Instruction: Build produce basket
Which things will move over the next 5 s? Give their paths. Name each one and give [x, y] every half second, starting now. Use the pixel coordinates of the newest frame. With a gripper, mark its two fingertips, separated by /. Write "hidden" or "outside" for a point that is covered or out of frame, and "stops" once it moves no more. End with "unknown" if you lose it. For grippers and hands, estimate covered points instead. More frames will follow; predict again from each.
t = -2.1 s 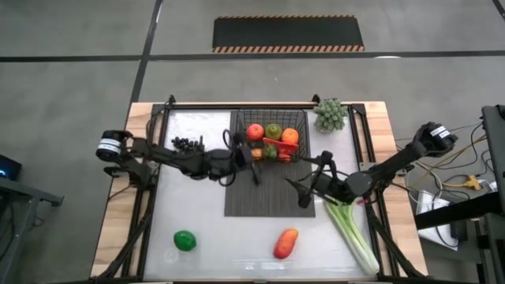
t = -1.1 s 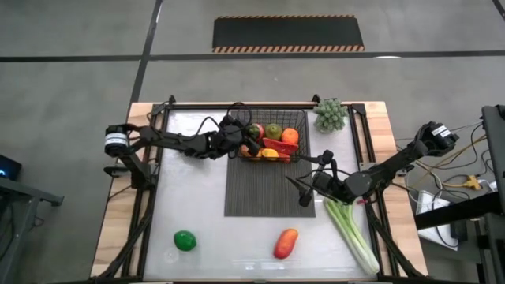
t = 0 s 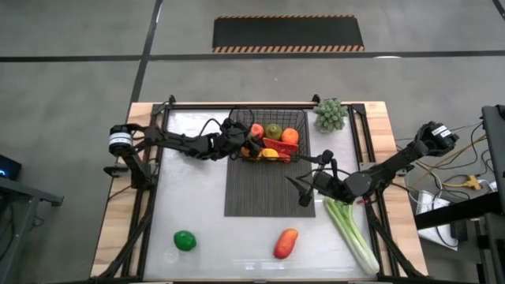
celery bunch: [350, 233] [350, 233] [350, 233] [350, 233] [350, 233] [350, 233] [351, 232] [352, 230] [334, 211] [319, 170] [312, 137]
robot's left gripper: [252, 128]/[258, 134] [254, 125]/[260, 133] [255, 131]/[260, 141] [255, 132]/[260, 142] [255, 132]/[260, 142] [255, 132]/[260, 142] [255, 132]/[260, 142] [255, 132]/[260, 142] [255, 133]/[260, 143] [250, 137]/[255, 148] [247, 137]/[251, 149]
robot's right gripper: [286, 175]/[296, 156] [283, 183]/[291, 164] [304, 209]/[311, 194] [336, 215]/[350, 206] [338, 231]/[351, 221] [340, 232]/[353, 221] [341, 230]/[349, 223] [342, 228]/[345, 225] [329, 215]/[331, 212] [313, 182]/[314, 180] [308, 149]/[309, 147]

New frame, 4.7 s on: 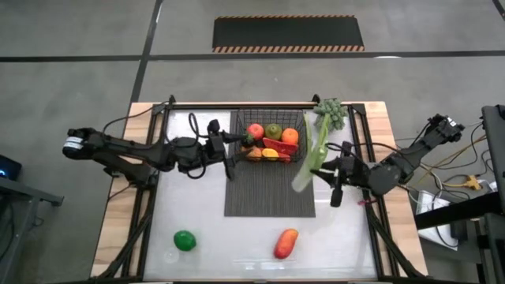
celery bunch: [313, 152] [311, 127] [300, 123] [288, 125] [276, 127] [277, 131] [281, 136] [283, 142] [286, 148] stops
robot's left gripper: [248, 137]/[252, 148] [247, 139]/[251, 150] [246, 137]/[250, 149] [245, 138]/[249, 149] [245, 138]/[249, 150] [245, 138]/[249, 150] [245, 138]/[249, 150] [245, 138]/[249, 150] [245, 138]/[249, 150] [245, 138]/[249, 150] [258, 152]/[260, 163]
robot's right gripper: [311, 169]/[312, 166] [304, 138]/[305, 135] [290, 122]/[291, 120] [275, 126]/[276, 125] [268, 129]/[270, 128] [268, 131]/[276, 127] [277, 128]/[287, 121] [285, 125]/[295, 118] [293, 128]/[303, 121] [298, 129]/[307, 122] [302, 148]/[305, 140]

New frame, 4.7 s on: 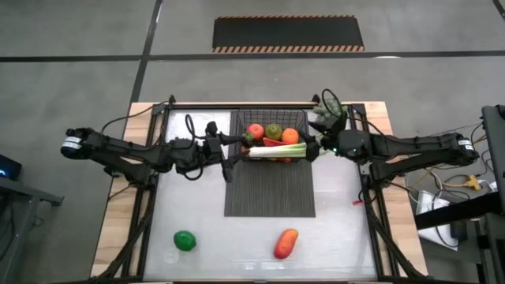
celery bunch: [288, 150] [290, 150] [291, 149] [291, 149] [291, 149] [290, 148] [286, 144] [278, 137] [274, 134] stops
robot's left gripper: [246, 139]/[250, 150] [270, 156]/[271, 168] [288, 153]/[289, 164] [297, 146]/[299, 156] [294, 144]/[296, 154] [294, 147]/[295, 152] [293, 146]/[294, 147] [278, 125]/[278, 125] [278, 126]/[279, 129] [270, 129]/[274, 138] [220, 138]/[222, 146]
robot's right gripper: [299, 131]/[307, 123] [305, 156]/[307, 148] [309, 180]/[308, 173] [310, 184]/[309, 177] stops

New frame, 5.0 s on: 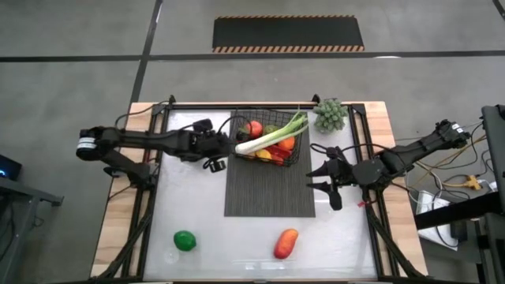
dark grape bunch with leaf: hidden hidden hidden hidden hidden hidden hidden hidden hidden [246, 190] [260, 171]
robot's left gripper: [220, 138]/[222, 146] [231, 145]/[232, 146] [230, 148]/[230, 149] [200, 154]/[200, 155] [192, 147]/[190, 156] [199, 150]/[196, 160] [197, 157]/[197, 158] [206, 148]/[206, 148] [224, 137]/[224, 137] [232, 179]/[232, 179] [253, 178]/[253, 178]
robot's right gripper: [306, 184]/[306, 177] [306, 184]/[306, 177] [305, 185]/[305, 178] [304, 186]/[304, 179] [304, 186]/[304, 180] [304, 187]/[304, 180] [304, 187]/[304, 180] [304, 187]/[303, 180] [303, 187]/[303, 180] [305, 193]/[305, 186] [307, 197]/[306, 190]

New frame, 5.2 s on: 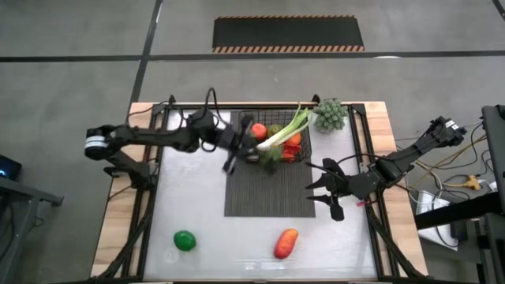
dark grape bunch with leaf: [269, 158] [267, 118] [264, 118] [261, 115] stops
red-orange mango: [286, 243] [286, 243] [286, 243] [286, 243] [286, 243] [286, 243] [285, 245] [282, 248] [279, 251] [277, 253] [271, 239]
robot's left gripper: [264, 156]/[264, 156] [269, 115]/[269, 115] [268, 112]/[269, 115] [259, 109]/[261, 113] [262, 149]/[262, 155] [259, 184]/[258, 190] [259, 187]/[258, 193] [258, 188]/[257, 195] [253, 204]/[251, 210] [251, 225]/[249, 231] [250, 226]/[249, 232]
robot's right gripper: [307, 198]/[306, 190] [307, 197]/[306, 190] [307, 197]/[306, 190] [301, 206]/[301, 193] [292, 228]/[290, 214] [293, 250]/[286, 234] [294, 249]/[287, 234] [292, 246]/[288, 238] [291, 252]/[285, 237] [286, 255]/[279, 242] [281, 253]/[276, 243]

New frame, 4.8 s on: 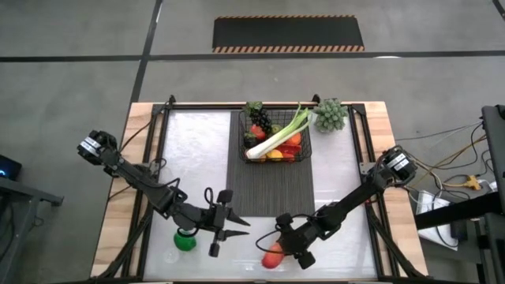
red-orange mango: [275, 254] [264, 217] [265, 180] [270, 142] [275, 125] [279, 123] [281, 120] stops
robot's left gripper: [250, 226]/[249, 233] [251, 222]/[250, 228] [249, 214]/[248, 221] [246, 200]/[246, 206] [250, 187]/[250, 192] [251, 182]/[251, 187] [251, 182]/[251, 188] [247, 185]/[248, 191] [223, 213]/[225, 217] [187, 238]/[189, 240] [182, 239]/[181, 251]
robot's right gripper: [283, 255]/[279, 246] [269, 226]/[268, 215] [271, 180]/[275, 171] [274, 147]/[279, 140] [285, 129]/[288, 120] [289, 120]/[289, 111] [288, 121]/[288, 108] [290, 123]/[292, 111] [282, 155]/[280, 143] [278, 166]/[276, 154] [278, 170]/[275, 158]

